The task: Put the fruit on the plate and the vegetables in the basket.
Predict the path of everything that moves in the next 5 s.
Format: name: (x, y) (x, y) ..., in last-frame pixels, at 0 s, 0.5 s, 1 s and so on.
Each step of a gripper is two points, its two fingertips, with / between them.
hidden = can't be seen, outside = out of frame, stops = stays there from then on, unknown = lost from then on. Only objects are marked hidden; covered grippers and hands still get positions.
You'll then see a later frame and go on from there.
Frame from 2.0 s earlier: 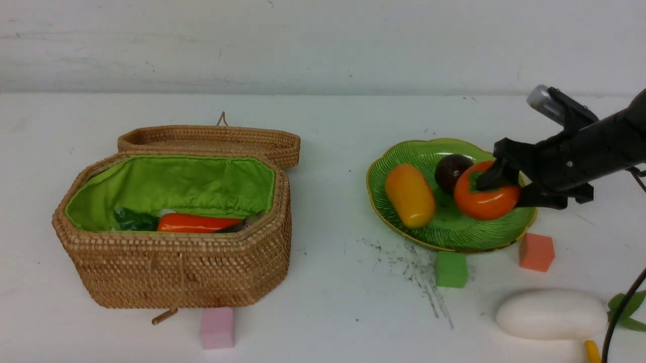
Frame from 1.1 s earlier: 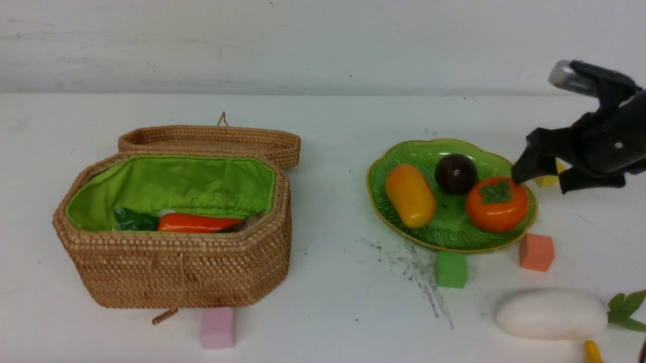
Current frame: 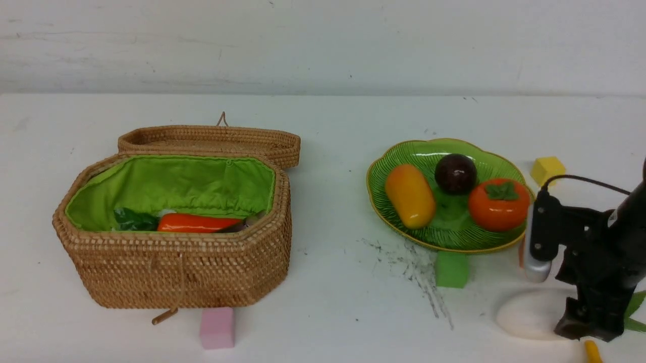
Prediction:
white radish with green leaves: (559, 314) (557, 317) (423, 272) (289, 228) (180, 196) (173, 215) stops
yellow banana: (593, 354) (601, 358) hidden hidden hidden (601, 358) hidden hidden hidden hidden (462, 211)
robot's right gripper: (562, 331)/(562, 280) (562, 345)/(558, 304) (412, 173)/(421, 126) (165, 177)/(189, 141) (162, 190)/(191, 146) (211, 133)/(238, 95) (438, 198)/(451, 161) outside outside (497, 362)/(501, 336) (440, 209)/(450, 191)

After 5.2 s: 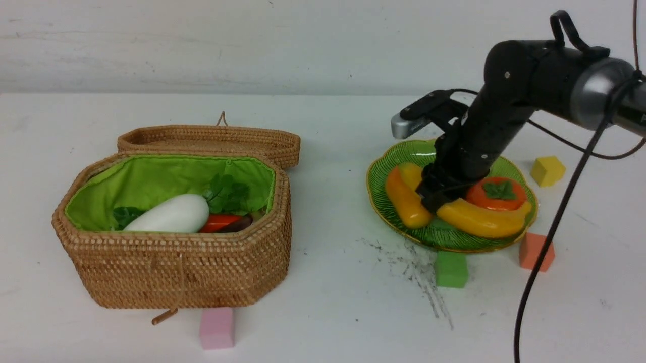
robot's right gripper: (427, 207)/(441, 195) (414, 178)/(435, 177) (421, 175)/(445, 172) (408, 174)/(446, 173) (421, 134)/(461, 134) (563, 12)/(581, 9) outside outside outside outside outside

